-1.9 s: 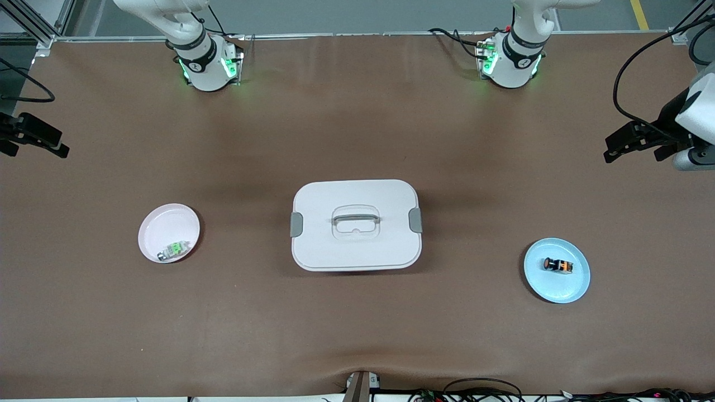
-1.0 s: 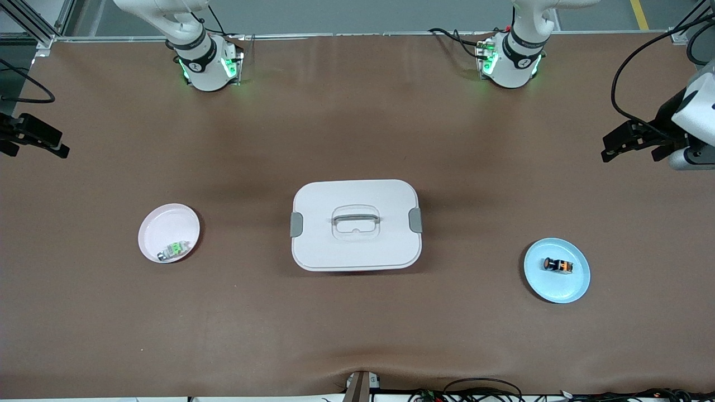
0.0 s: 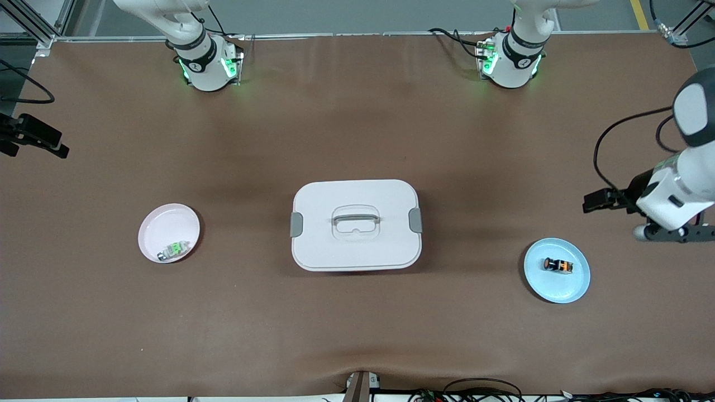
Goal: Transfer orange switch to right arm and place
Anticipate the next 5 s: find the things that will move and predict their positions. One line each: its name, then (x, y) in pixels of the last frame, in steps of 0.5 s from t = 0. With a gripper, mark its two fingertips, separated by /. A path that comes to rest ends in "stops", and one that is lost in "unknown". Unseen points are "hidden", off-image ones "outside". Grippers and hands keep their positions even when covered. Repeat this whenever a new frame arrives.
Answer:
robot's left gripper: (586, 209)/(626, 209) (573, 239)/(610, 239) (568, 256)/(603, 257) (555, 258)/(588, 263) (549, 258)/(581, 265) (546, 262)/(577, 270) (544, 264)/(575, 272) (545, 265)/(576, 272) (543, 263)/(574, 270) (543, 262)/(572, 269) (545, 263)/(567, 268)

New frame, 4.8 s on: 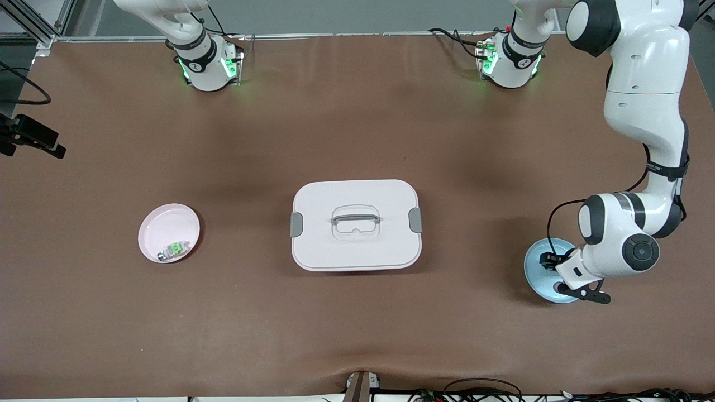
orange and black switch: (557, 266) (571, 249) (584, 232) (598, 214) (594, 195) (545, 187) (491, 184) (440, 172) (394, 149) (347, 125) (345, 122)
robot's left gripper: (545, 263)/(568, 269) (544, 260)/(566, 264) (568, 244)/(593, 246) (591, 216)/(614, 213) (588, 200)/(602, 188) (550, 200)/(557, 178) (490, 209)/(493, 181) (423, 190)/(425, 160) (374, 158)/(375, 126) (344, 149)/(346, 119) (341, 147)/(344, 117)
robot's right gripper: (15, 152)/(62, 154) (15, 152)/(62, 154) (15, 152)/(62, 154) (15, 152)/(61, 154) (13, 153)/(60, 156) (12, 153)/(59, 156) (7, 154)/(53, 157) (4, 149)/(51, 153) (7, 149)/(54, 152) (76, 147)/(110, 139) (143, 158)/(165, 152)

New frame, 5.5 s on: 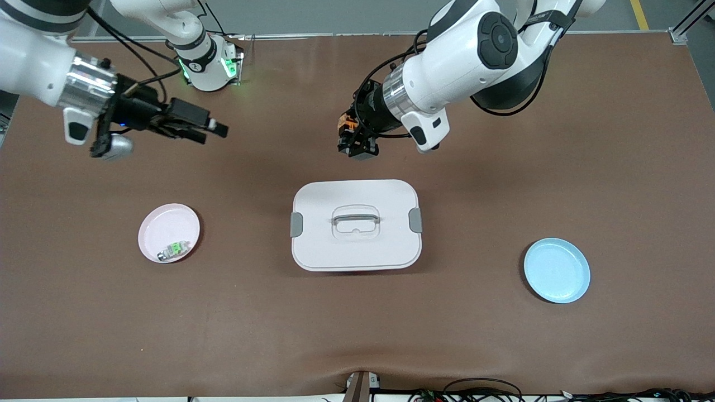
orange and black switch: (346, 124) (346, 126) (346, 126) (346, 126) (346, 126) (347, 126) (347, 127) (347, 127) (347, 127) (324, 140) (297, 156)
robot's left gripper: (342, 149)/(345, 119) (342, 150)/(344, 120) (342, 151)/(343, 121) (342, 152)/(344, 122) (342, 152)/(344, 122) (342, 152)/(344, 122) (342, 153)/(344, 123) (342, 153)/(344, 124) (343, 154)/(344, 124) (348, 161)/(349, 121) (358, 169)/(363, 130)
robot's right gripper: (207, 139)/(228, 133) (268, 135)/(291, 125) (296, 133)/(321, 124) (321, 132)/(347, 123) (331, 136)/(357, 127) (337, 141)/(362, 134) (344, 140)/(362, 135) (347, 141)/(359, 137) (347, 141)/(360, 138) (349, 144)/(362, 140) (329, 152)/(344, 146)

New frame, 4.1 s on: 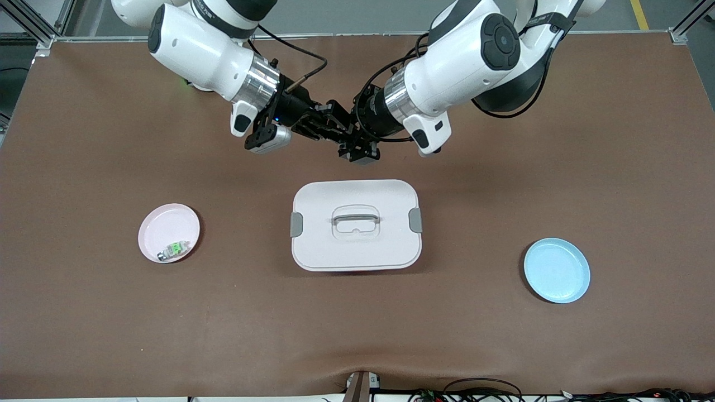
orange and black switch: (347, 127) (320, 143) (293, 158) (265, 173) (226, 187) (187, 201) (168, 208) (160, 217) (160, 221) (164, 223) (168, 223)
robot's left gripper: (343, 154)/(345, 124) (348, 161)/(350, 121) (362, 172)/(368, 133) (397, 182)/(415, 151) (437, 186)/(460, 159) (484, 202)/(515, 183) (547, 207)/(579, 190) (605, 175)/(644, 170) (604, 149)/(646, 146) (604, 145)/(646, 142) (599, 146)/(640, 143)
robot's right gripper: (347, 142)/(360, 138) (348, 145)/(361, 141) (322, 154)/(337, 147) (255, 174)/(269, 163) (216, 190)/(227, 177) (179, 210)/(187, 196) (162, 216)/(169, 202) (151, 226)/(158, 213) (156, 229)/(162, 217) (157, 228)/(164, 216) (165, 230)/(171, 218)

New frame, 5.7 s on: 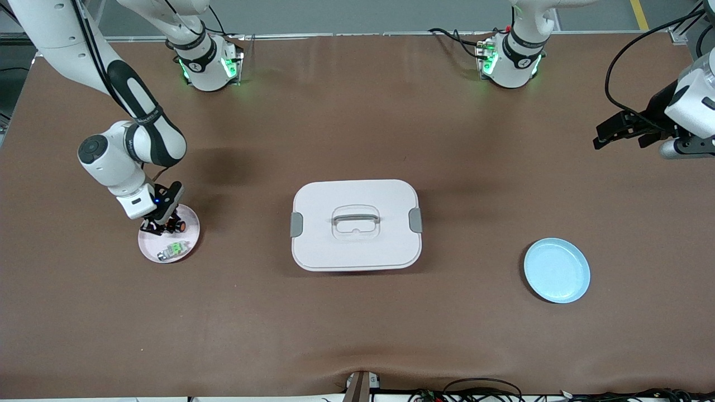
robot's left gripper: (596, 146)/(638, 144) (604, 148)/(646, 146) (613, 155)/(660, 154) (597, 152)/(645, 153) (611, 158)/(658, 157) stops
robot's right gripper: (168, 232)/(175, 220) (168, 232)/(176, 220) (164, 237)/(178, 213) (165, 237)/(180, 212) (155, 233)/(175, 208) (127, 220)/(154, 200) (104, 194)/(138, 186) (83, 178)/(122, 171) (61, 168)/(106, 164) (44, 166)/(91, 163) (30, 157)/(80, 154)

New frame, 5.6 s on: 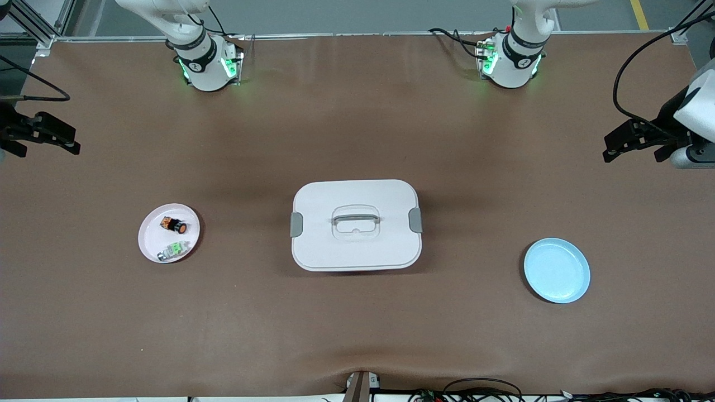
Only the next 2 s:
robot's right gripper: (27, 152)/(77, 150) (24, 147)/(68, 149) (21, 141)/(63, 143) stops

